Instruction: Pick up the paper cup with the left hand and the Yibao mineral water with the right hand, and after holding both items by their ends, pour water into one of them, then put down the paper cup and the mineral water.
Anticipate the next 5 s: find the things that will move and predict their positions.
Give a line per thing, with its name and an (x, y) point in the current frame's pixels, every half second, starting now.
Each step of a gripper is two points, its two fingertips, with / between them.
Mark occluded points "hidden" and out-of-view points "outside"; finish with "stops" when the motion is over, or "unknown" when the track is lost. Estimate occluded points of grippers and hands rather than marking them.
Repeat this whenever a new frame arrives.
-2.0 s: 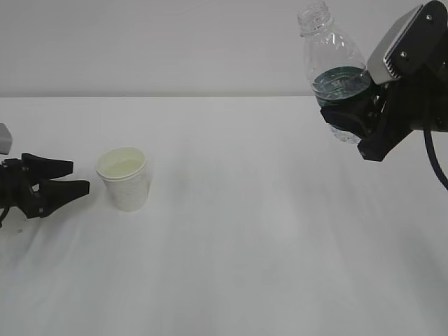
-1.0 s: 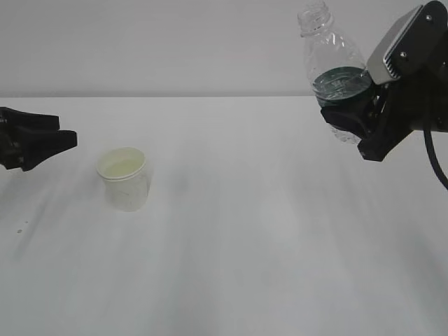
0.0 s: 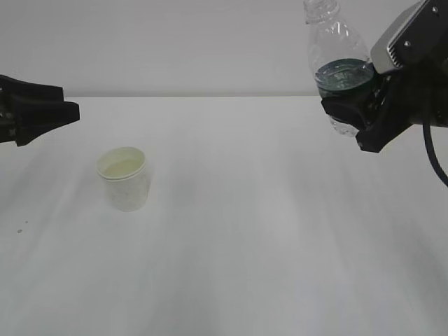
clear water bottle with green label: (339, 69) (345, 60) (345, 69) (346, 81) (352, 91) (354, 104) (350, 119) (347, 127) (357, 124) (375, 120) (383, 123)
robot's left gripper: (63, 95)/(76, 108) (64, 99)/(76, 112) (54, 100)/(66, 112) (50, 100)/(62, 112) stops
robot's right gripper: (328, 105)/(348, 80) (333, 93)/(355, 70) (334, 107)/(356, 84) (334, 115)/(356, 94) (342, 117)/(365, 99) (338, 133)/(361, 117) (334, 146)/(356, 133) (331, 156)/(352, 145) (333, 151)/(354, 139) (361, 143)/(384, 134) (360, 146)/(385, 139)

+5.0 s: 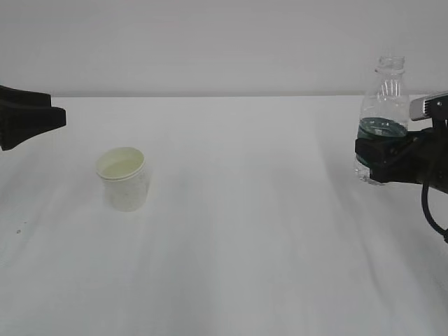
clear water bottle with green label: (383, 123) (421, 114) (412, 128) (402, 139) (393, 148) (389, 152) (388, 151) (386, 154) (385, 157) (385, 162) (386, 166)
robot's right gripper: (360, 146)/(385, 139) (396, 132)/(424, 131) (385, 148)/(412, 146) (371, 167)/(396, 164) (369, 167)/(395, 163) (365, 172)/(391, 167) (364, 170)/(392, 165) (361, 176)/(389, 171) (360, 178)/(387, 173) (360, 178)/(387, 173) (355, 177)/(391, 171)

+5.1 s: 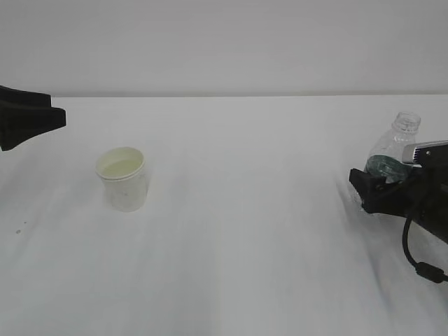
robot's left gripper: (50, 102)/(62, 113) (50, 102)/(62, 113) (50, 102)/(62, 113) (49, 99)/(61, 109) (27, 51)/(41, 64) (8, 21)/(23, 29) outside/(5, 8) outside outside outside outside
robot's right gripper: (355, 177)/(391, 171) (354, 178)/(391, 171) (364, 175)/(402, 169) (374, 162)/(415, 156) (387, 173)/(430, 167) (400, 158)/(444, 150) (405, 156)/outside (408, 148)/outside (421, 136)/outside (423, 95)/outside (426, 47)/outside

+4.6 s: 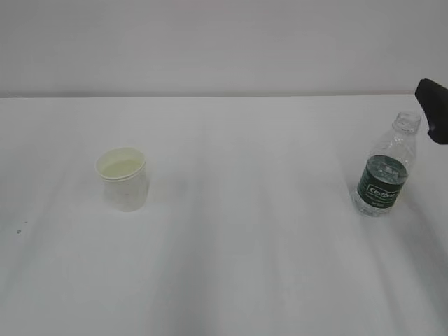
robot's left gripper: outside outside outside outside outside outside outside outside outside outside/(2, 23) (16, 24)/(41, 28)
robot's right gripper: (423, 91)/outside (427, 41)/outside (430, 20)/outside outside outside outside outside outside stops

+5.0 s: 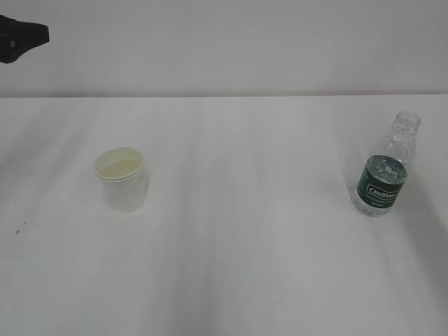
robot's left gripper: (19, 25)/(44, 29) outside outside/(43, 8) (26, 14)/(56, 22) outside/(55, 5) outside/(78, 11) outside outside outside outside outside

